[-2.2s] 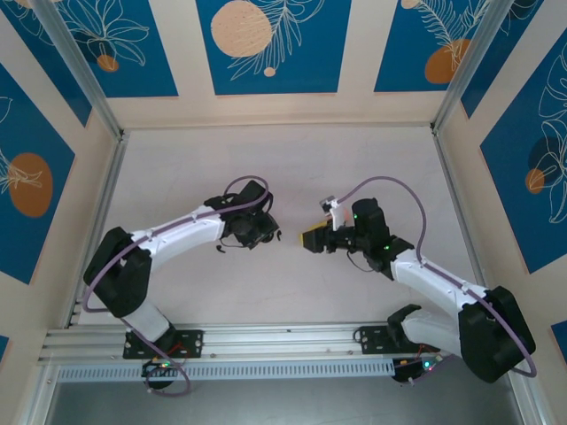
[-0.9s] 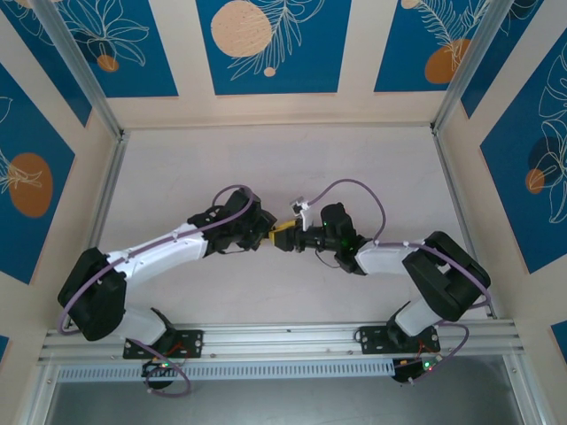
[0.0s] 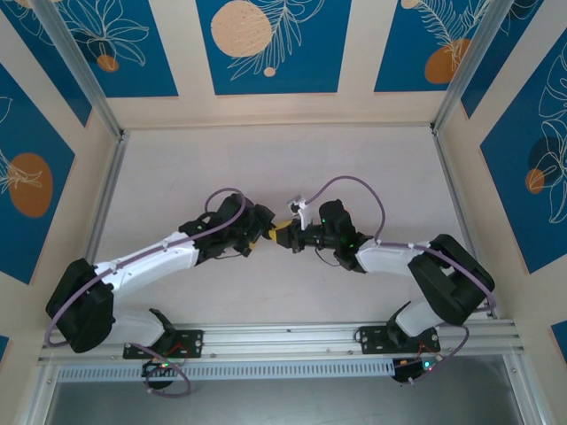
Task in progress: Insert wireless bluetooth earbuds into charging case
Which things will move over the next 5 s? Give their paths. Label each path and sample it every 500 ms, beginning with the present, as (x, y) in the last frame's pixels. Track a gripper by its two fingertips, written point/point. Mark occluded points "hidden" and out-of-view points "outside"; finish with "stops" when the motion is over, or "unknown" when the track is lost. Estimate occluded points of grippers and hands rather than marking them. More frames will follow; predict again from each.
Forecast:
black round charging case: (268, 232) (295, 224) (299, 225) (297, 232) (289, 241) (287, 241) (287, 240) (286, 240) stops
robot's left gripper: (257, 239)/(271, 218) (246, 228)/(266, 222) (266, 221)/(279, 238) (277, 232)/(281, 255) (284, 235)/(286, 253) (287, 237)/(288, 249) stops
robot's right gripper: (275, 227)/(278, 225) (301, 222)/(304, 220) (309, 217)/(310, 214) (304, 233)/(304, 229) (295, 240)/(294, 236) (293, 239)/(292, 235) (293, 239)/(292, 235) (293, 239)/(292, 235) (293, 241)/(292, 231) (295, 226)/(296, 214) (299, 216)/(302, 204)

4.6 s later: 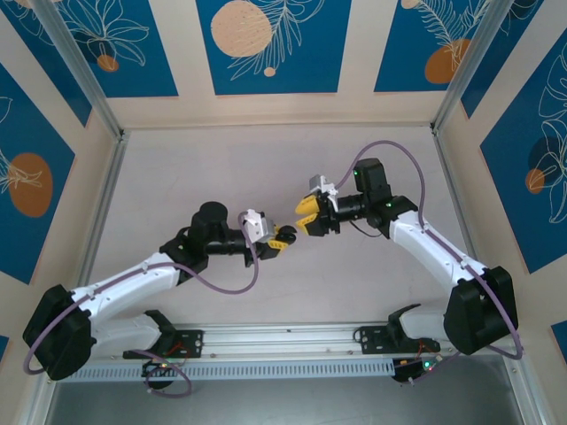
black round charging case: (285, 236) (285, 236) (284, 236) (285, 236) (286, 235) (286, 234) (286, 233) (286, 233) (285, 232) (272, 225) (245, 219)
robot's left gripper: (286, 236)/(287, 243) (285, 239)/(286, 246) (285, 237)/(287, 244) (286, 237)/(287, 244) (285, 234)/(287, 245) (285, 234)/(287, 244) (285, 233)/(287, 242) (285, 234)/(287, 241) (284, 235)/(286, 241) (268, 225)/(270, 229) (232, 209)/(235, 211)
robot's right gripper: (297, 221)/(299, 209) (299, 219)/(301, 204) (288, 235)/(288, 220) (288, 232)/(288, 226) (288, 230)/(288, 226) (289, 227)/(289, 223) (290, 225)/(290, 222) (291, 224)/(291, 220) (291, 223)/(293, 212) (293, 220)/(296, 205) (282, 211)/(293, 206)

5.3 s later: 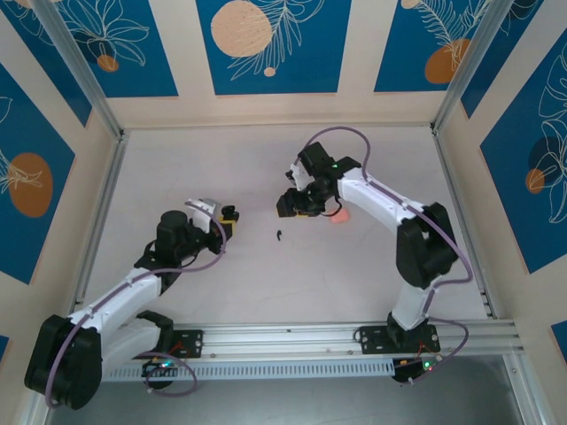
black round charging case: (229, 215) (229, 216) (229, 216) (231, 215) (234, 217) (247, 221) (268, 228) (273, 222) (275, 217) (274, 215) (273, 212)
robot's left gripper: (229, 219)/(232, 220) (229, 219)/(232, 221) (229, 220)/(233, 221) (230, 219)/(233, 221) (233, 222)/(236, 224) (251, 228)/(253, 231) (269, 232)/(271, 235) (275, 225)/(277, 227) (276, 222)/(278, 224) (275, 218)/(278, 221) (275, 216)/(277, 219)
robot's right gripper: (285, 214)/(299, 214) (283, 228)/(294, 227) (282, 234)/(291, 233) (282, 234)/(288, 233) (283, 233)/(287, 232) (290, 222)/(294, 223) (296, 211)/(299, 211) (292, 205)/(295, 205) (284, 207)/(287, 207) stops

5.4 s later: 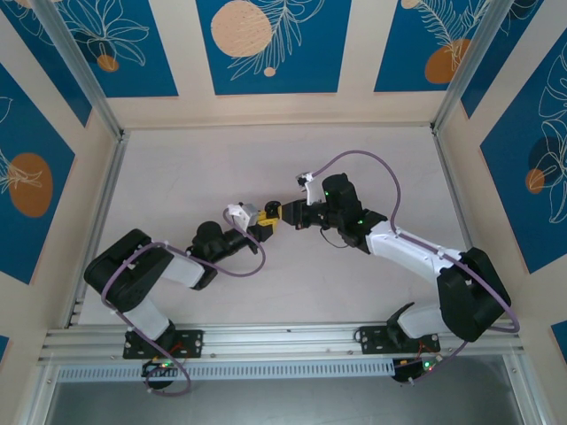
black round charging case: (273, 211) (273, 212) (273, 212) (273, 211) (272, 211) (272, 211) (271, 215) (264, 220) (259, 222) (257, 224) (255, 225)
black wireless earbud: (277, 212) (278, 211) (282, 207) (277, 208) (276, 207) (276, 206) (284, 213) (299, 240) (305, 258) (305, 262) (306, 267)
robot's left gripper: (274, 215)/(277, 218) (274, 216)/(276, 219) (274, 216)/(276, 219) (274, 216)/(276, 218) (274, 215)/(276, 218) (273, 215)/(276, 218) (273, 217)/(275, 220) (264, 225)/(267, 228) (257, 227)/(259, 230) stops
robot's right gripper: (283, 206)/(286, 206) (285, 206)/(292, 204) (287, 202)/(296, 203) (281, 203)/(291, 205) (280, 203)/(288, 204) (282, 203)/(286, 203) (290, 205)/(293, 205) (308, 234)/(311, 231) (314, 262)/(316, 259) (310, 264)/(317, 255) (315, 240)/(327, 239)

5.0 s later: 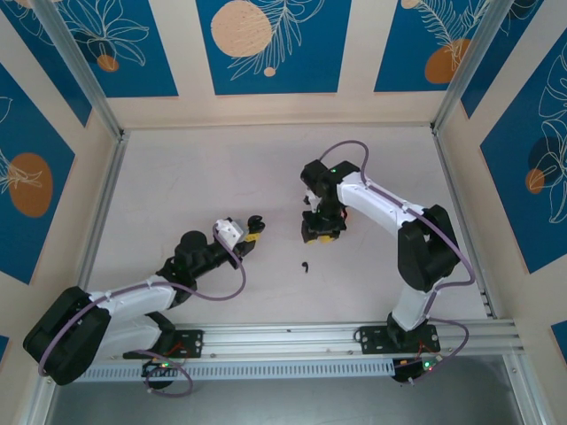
black round charging case: (255, 225) (255, 226) (255, 226) (256, 228) (262, 237) (275, 236) (276, 232) (276, 229) (277, 226) stops
black wireless earbud: (306, 267) (307, 267) (308, 267) (308, 267) (306, 243) hidden hidden hidden hidden (281, 225) (281, 226)
robot's left gripper: (255, 229)/(257, 232) (254, 230)/(257, 233) (254, 230)/(257, 233) (255, 232)/(258, 235) (262, 241)/(265, 244) (275, 240)/(277, 243) (278, 236)/(280, 240) (279, 234)/(281, 237) (280, 231)/(282, 234) stops
robot's right gripper: (315, 241)/(327, 239) (309, 262)/(320, 262) (308, 264)/(317, 264) (311, 263)/(316, 262) (311, 236)/(315, 235) (298, 223)/(303, 220) (284, 223)/(288, 220) (288, 224)/(292, 220) (286, 231)/(289, 226) (289, 227)/(293, 222) (292, 222)/(298, 217)

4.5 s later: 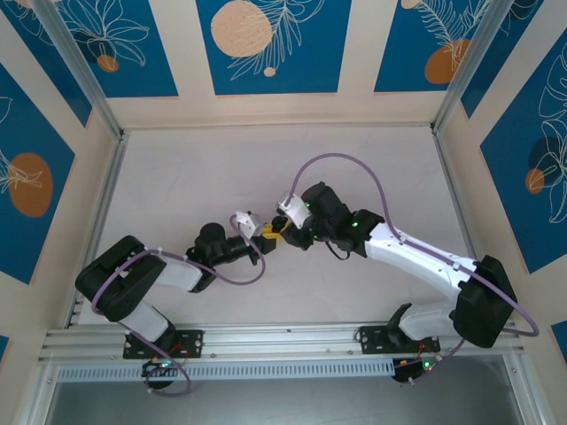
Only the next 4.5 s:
black round charging case: (279, 225) (279, 225) (281, 229) (281, 231) (280, 233) (278, 235) (276, 237) (274, 239) stops
robot's left gripper: (280, 230)/(282, 233) (280, 230)/(282, 233) (281, 233)/(283, 237) (280, 235)/(282, 238) (280, 237)/(282, 241) (280, 237)/(281, 241) (278, 239)/(280, 243) (276, 241)/(278, 245) stops
robot's right gripper: (289, 227)/(293, 222) (292, 222)/(299, 216) (297, 234)/(300, 222) (292, 235)/(292, 225) (286, 235)/(285, 226) (286, 236)/(285, 228) (284, 238)/(283, 231) (283, 237)/(283, 233) stops

